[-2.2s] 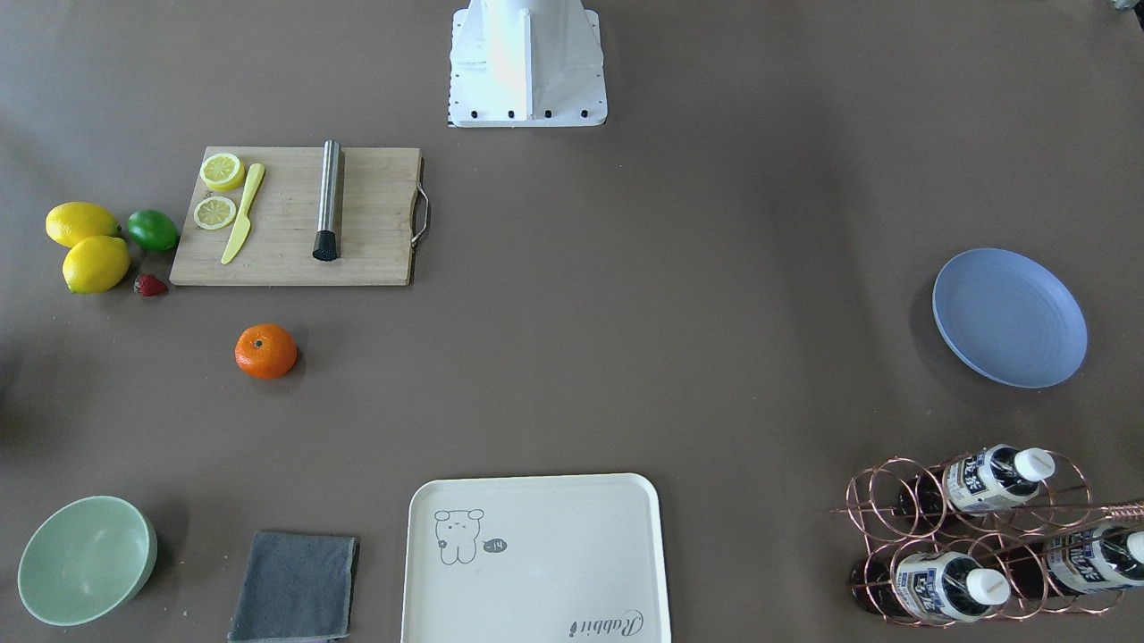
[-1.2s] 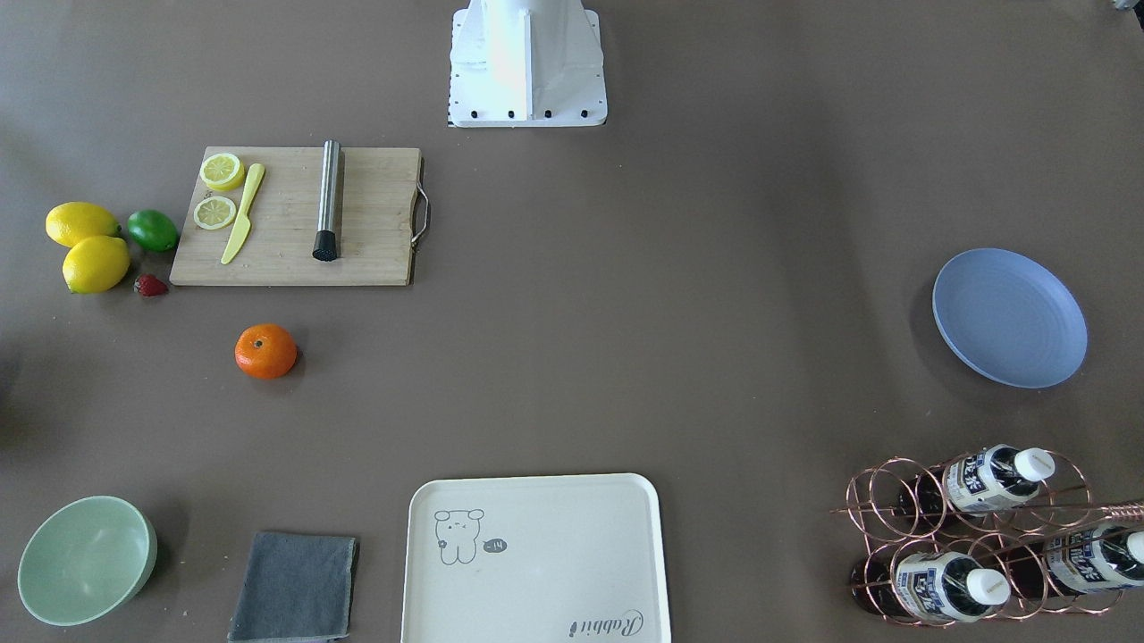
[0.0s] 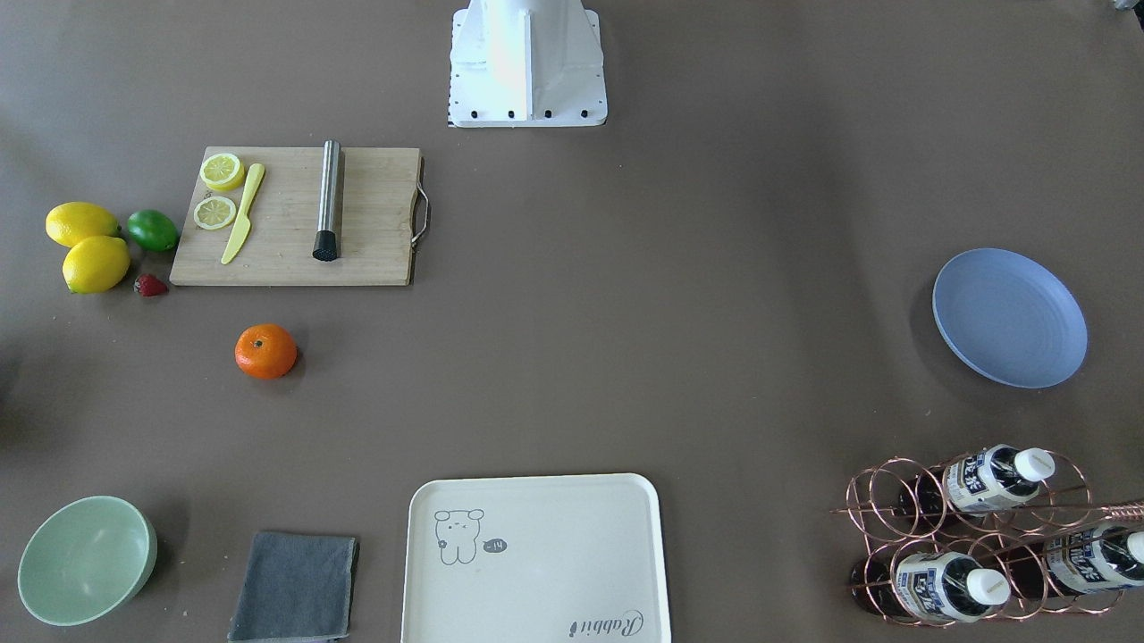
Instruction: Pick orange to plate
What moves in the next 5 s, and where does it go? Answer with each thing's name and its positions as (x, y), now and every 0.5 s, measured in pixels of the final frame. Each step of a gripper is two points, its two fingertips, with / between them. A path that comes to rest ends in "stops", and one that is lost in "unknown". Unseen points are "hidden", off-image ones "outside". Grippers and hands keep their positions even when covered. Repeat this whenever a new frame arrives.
blue plate: (1010, 318) (1010, 318) (1010, 318) (1010, 318) (1010, 318) (1010, 318) (1010, 318) (1006, 318) (971, 318) (835, 304) (700, 289)
robot's left gripper: outside outside outside outside outside/(1137, 285) outside/(1099, 318) (1115, 330)/(1064, 322) (1094, 329)/(1062, 324) (1060, 334)/(1054, 333) (983, 330)/(980, 330) (779, 279)/(777, 279)
robot's right gripper: outside outside outside outside outside outside outside outside outside outside (104, 290)/(29, 316)

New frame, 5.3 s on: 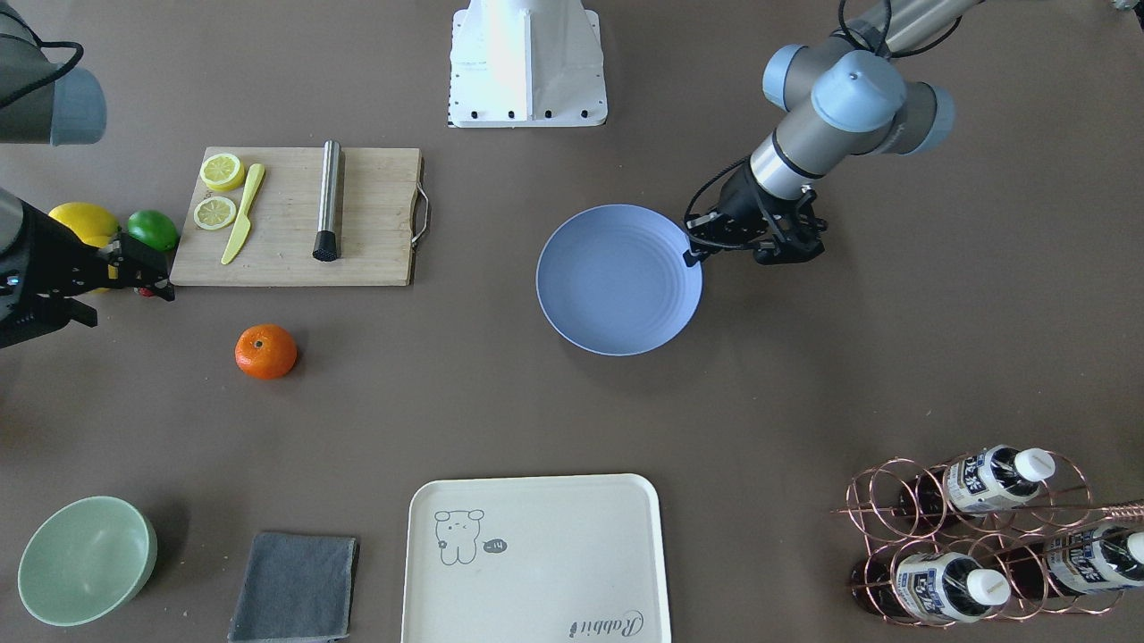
blue plate: (618, 280) (543, 274) (530, 276) stops
orange: (266, 352) (266, 352) (266, 352) (267, 352) (320, 332) (374, 312) (424, 296) (474, 279) (523, 263) stops
robot's left gripper: (686, 263)/(684, 263) (614, 260)/(612, 260) (598, 257)/(596, 257) (606, 254)/(584, 255) (619, 254)/(578, 255) (672, 273)/(630, 277) (770, 285)/(725, 286) (788, 289)/(742, 290) (787, 288)/(740, 289) (818, 286)/(770, 285) (984, 273)/(932, 264)
robot's right gripper: (176, 296)/(105, 320) (247, 314)/(177, 334) (281, 335)/(213, 352) (289, 346)/(226, 362) (294, 351)/(242, 364) (382, 315)/(329, 326) (508, 257)/(459, 263) (548, 258)/(502, 262) (560, 261)/(504, 266) (485, 247)/(416, 252) (224, 281)/(145, 294)

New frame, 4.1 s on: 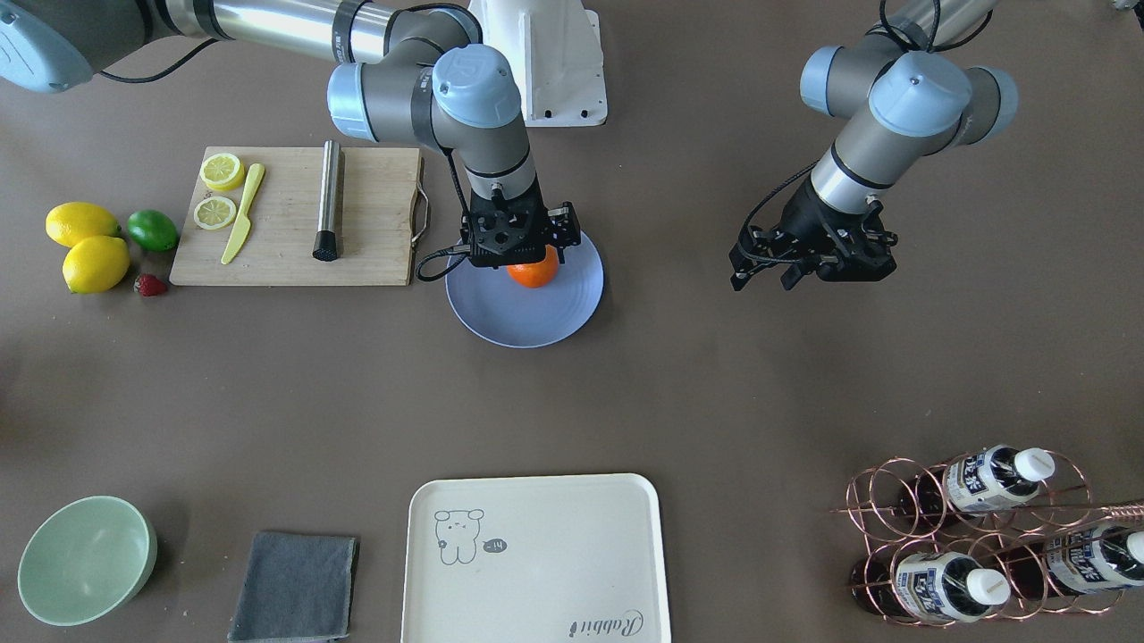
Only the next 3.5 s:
robot's left gripper: (787, 288)/(740, 288) (837, 286)/(788, 283) (1017, 268)/(964, 260) outside outside stops
robot's right gripper: (561, 260)/(500, 265) (454, 248)/(383, 253) (173, 287)/(91, 302) outside outside outside outside outside

